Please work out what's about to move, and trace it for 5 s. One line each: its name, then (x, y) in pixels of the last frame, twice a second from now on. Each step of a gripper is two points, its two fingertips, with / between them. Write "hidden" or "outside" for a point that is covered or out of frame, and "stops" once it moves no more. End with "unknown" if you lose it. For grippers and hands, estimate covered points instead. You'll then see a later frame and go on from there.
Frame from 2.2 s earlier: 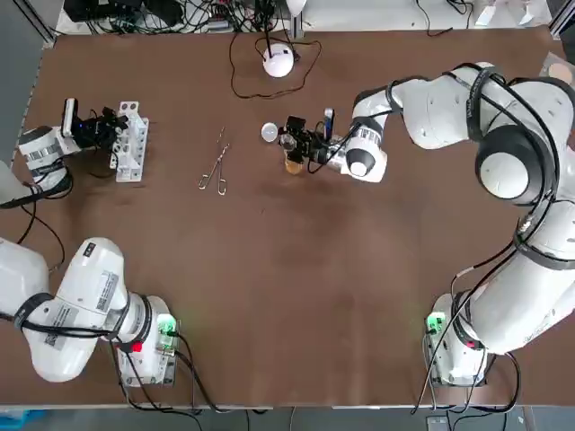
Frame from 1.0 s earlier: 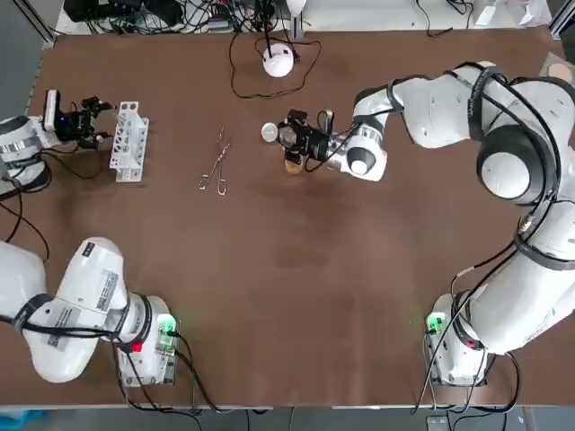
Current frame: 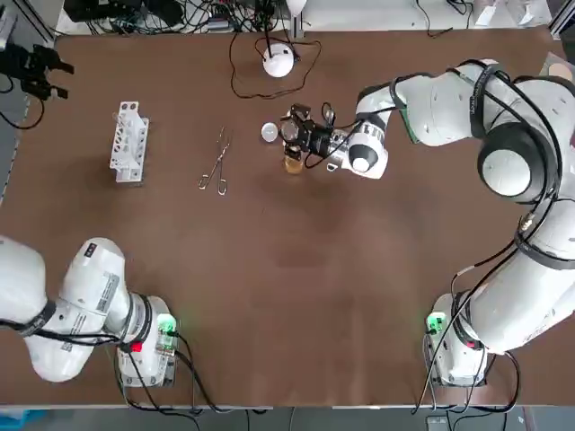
empty clear glass beaker: (290, 132) (291, 129) (295, 124) (308, 127) (334, 134) (382, 146) (423, 160) (437, 163) (437, 157) (437, 165) (437, 168)
left gripper: (73, 69)/(67, 95) (105, 38)/(101, 60) outside outside outside outside outside outside outside outside outside
right gripper: (281, 119)/(284, 142) (282, 118)/(286, 139) (287, 120)/(291, 131) (300, 133)/(305, 130) (325, 145)/(330, 131) (373, 157)/(377, 142) (414, 172)/(416, 157) (429, 175)/(428, 160) (431, 168)/(428, 154) (431, 176)/(427, 161) (431, 179)/(428, 165)

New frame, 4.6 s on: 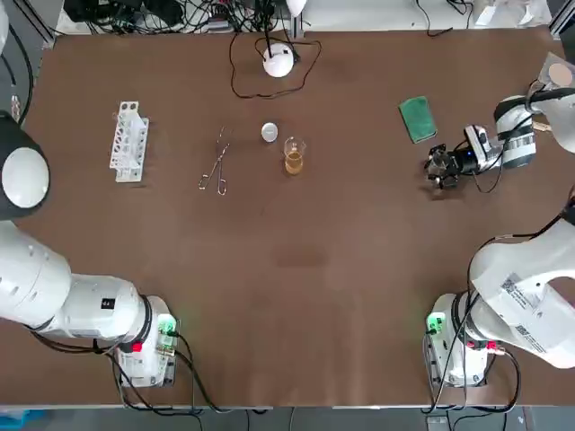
right gripper: (431, 178)/(427, 163) (431, 180)/(428, 165) (431, 182)/(427, 167) (429, 187)/(422, 171) (429, 190)/(420, 171) (433, 194)/(420, 169) (437, 194)/(423, 167) (441, 191)/(426, 164) (448, 182)/(433, 156) (457, 167)/(442, 141) (477, 121)/(463, 102)

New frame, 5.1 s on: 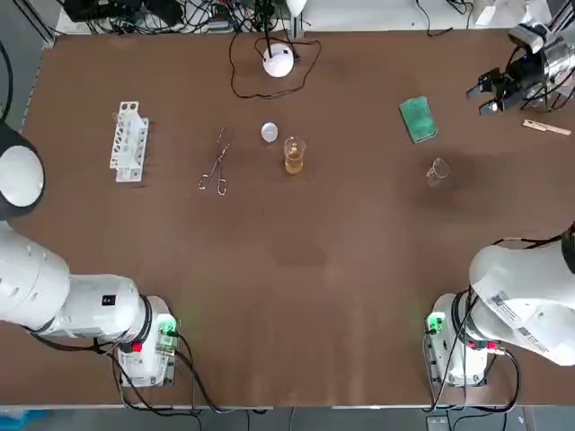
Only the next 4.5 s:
right gripper: (482, 111)/(467, 94) (462, 82)/(458, 77) (453, 67)/(447, 64) (468, 55)/(444, 53) (489, 27)/(457, 29) (495, 25)/(462, 24) (500, 22)/(467, 20) (506, 19)/(472, 16) (508, 19)/(473, 14) outside

